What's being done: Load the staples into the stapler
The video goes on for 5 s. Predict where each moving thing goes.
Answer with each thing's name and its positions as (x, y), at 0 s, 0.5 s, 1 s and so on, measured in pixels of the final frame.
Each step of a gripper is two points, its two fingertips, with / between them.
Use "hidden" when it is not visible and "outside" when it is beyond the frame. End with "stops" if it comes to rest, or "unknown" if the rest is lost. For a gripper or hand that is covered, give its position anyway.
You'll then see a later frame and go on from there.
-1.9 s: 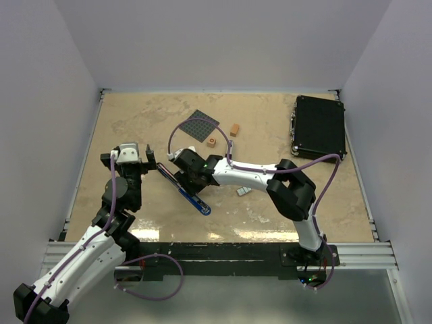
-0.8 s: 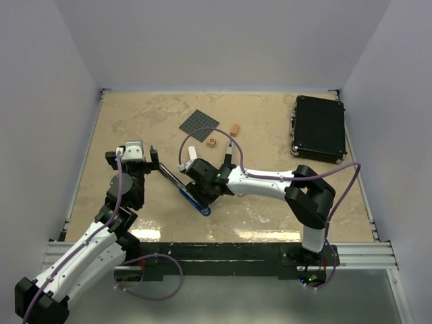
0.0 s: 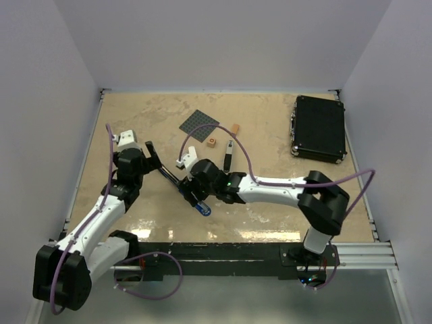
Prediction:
robot's left gripper: (133, 161)/(156, 155) (138, 182)/(156, 170) (148, 182)/(162, 170) (156, 175)/(169, 165) (158, 171)/(166, 164) (160, 169)/(167, 163) (163, 167)/(168, 163) (161, 164)/(166, 160) (159, 162)/(164, 159) stops
robot's right gripper: (186, 197)/(197, 185) (173, 192)/(181, 182) (177, 182)/(181, 178) (180, 181)/(184, 177) (179, 182)/(183, 178) (180, 183)/(183, 179) (178, 182)/(181, 178) (184, 185)/(194, 173) (204, 203)/(213, 192) (201, 202)/(208, 196) (202, 201)/(204, 199)

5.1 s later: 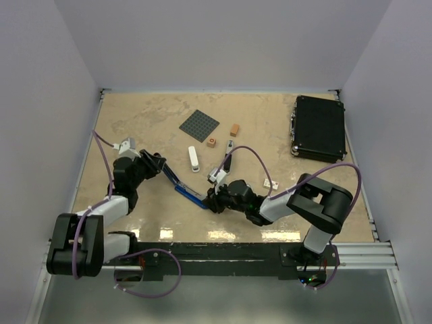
blue stapler: (183, 185) (190, 189) (194, 194) (196, 196) (196, 196) (196, 195) (197, 191) (194, 178) stops
robot's left gripper: (159, 161)/(165, 159) (175, 161)/(183, 163) (190, 170)/(197, 175) (198, 175)/(205, 181) (196, 176)/(210, 186) (188, 178)/(208, 188) (188, 178)/(207, 188) (176, 167)/(197, 178) (141, 152)/(169, 157) stops
robot's right gripper: (202, 201)/(204, 198) (203, 199)/(205, 196) (204, 200)/(206, 197) (205, 200)/(207, 197) (205, 200)/(207, 197) (204, 200)/(206, 197) (204, 198)/(206, 195) (201, 192)/(209, 184) (194, 174)/(204, 165) (202, 183)/(205, 180) (201, 182)/(204, 180)

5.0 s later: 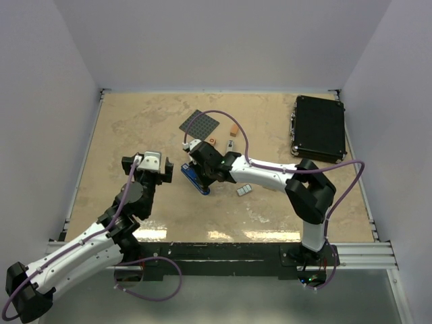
blue stapler: (195, 179) (195, 179) (195, 179) (191, 176) (177, 170) (168, 165) stops
black and silver stapler: (228, 157) (228, 157) (228, 157) (228, 157) (228, 157) (228, 157) (228, 158) (226, 164) (211, 182) (203, 192) (202, 192)
robot's left gripper: (139, 153)/(167, 157) (138, 152)/(166, 156) (136, 152)/(164, 155) (133, 152)/(161, 154) (128, 152)/(157, 152) (126, 152)/(154, 151) (127, 151)/(155, 151) (134, 151)/(161, 153) (154, 150)/(179, 159) (164, 151)/(186, 169) (188, 158)/(202, 181)
robot's right gripper: (201, 182)/(204, 180) (197, 179)/(202, 175) (194, 181)/(206, 172) (201, 188)/(206, 184) (174, 174)/(182, 168) (192, 147)/(211, 139) (221, 156)/(237, 152) (228, 166)/(234, 164) (216, 187)/(220, 182) (208, 196)/(210, 190) (220, 163)/(235, 151)

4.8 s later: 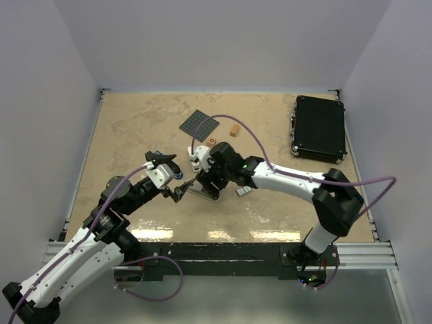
black and silver stapler: (203, 192) (202, 192) (202, 192) (202, 192) (202, 192) (200, 193) (199, 194) (198, 195) (198, 193) (199, 184) (205, 181)
robot's left gripper: (177, 156)/(194, 178) (205, 168)/(209, 192) (221, 178)/(218, 195) (220, 186)/(216, 201) (218, 187)/(216, 197) (217, 189)/(215, 196) (214, 190)/(213, 196) (213, 184)/(213, 197) (214, 189)/(214, 194) (210, 175)/(212, 182) (209, 167)/(213, 172)
robot's right gripper: (207, 188)/(215, 175) (242, 157)/(263, 151) (247, 158)/(269, 156) (247, 161)/(268, 160) (246, 165)/(267, 164) (240, 171)/(258, 165) (235, 175)/(251, 165) (235, 174)/(252, 165) (236, 175)/(253, 167) (234, 174)/(250, 167) (217, 175)/(228, 169)

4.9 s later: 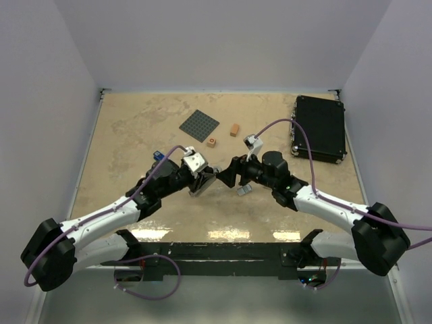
black and silver stapler: (205, 182) (207, 180) (206, 179) (205, 176) (205, 173) (215, 164) (216, 156) (228, 138) (224, 151) (222, 159) (217, 163)
robot's left gripper: (209, 167)/(213, 173) (207, 165)/(212, 170) (208, 164)/(213, 169) (209, 163)/(213, 168) (204, 159)/(209, 165) (188, 163)/(193, 168) (184, 168)/(189, 172) (172, 165)/(189, 172) (208, 127)/(225, 145) (230, 135)/(239, 150) (236, 145)/(238, 149)
robot's right gripper: (217, 175)/(229, 169) (216, 173)/(222, 170) (213, 172)/(217, 170) (210, 171)/(213, 169) (214, 163)/(215, 163) (235, 150)/(235, 150) (247, 134)/(247, 134) (257, 120)/(257, 121) (249, 132)/(249, 133) (245, 138)/(246, 139) (245, 141)/(246, 141)

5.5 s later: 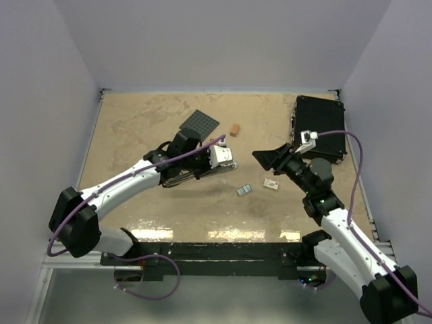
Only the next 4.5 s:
black and silver stapler: (200, 175) (190, 194) (190, 200) (189, 200) (188, 196) (188, 191) (186, 194) stops
robot's left gripper: (216, 167)/(217, 170) (204, 194)/(203, 198) (206, 196)/(201, 208) (196, 187)/(191, 205) (186, 172)/(185, 194) (163, 149)/(184, 165) (141, 138)/(169, 142) stops
robot's right gripper: (253, 152)/(260, 153) (260, 158)/(270, 160) (257, 160)/(267, 162) (253, 161)/(263, 162) (237, 166)/(248, 164) (210, 186)/(217, 182) (204, 211)/(210, 206) (218, 188)/(225, 184) (240, 185)/(246, 182) (243, 186)/(247, 183)

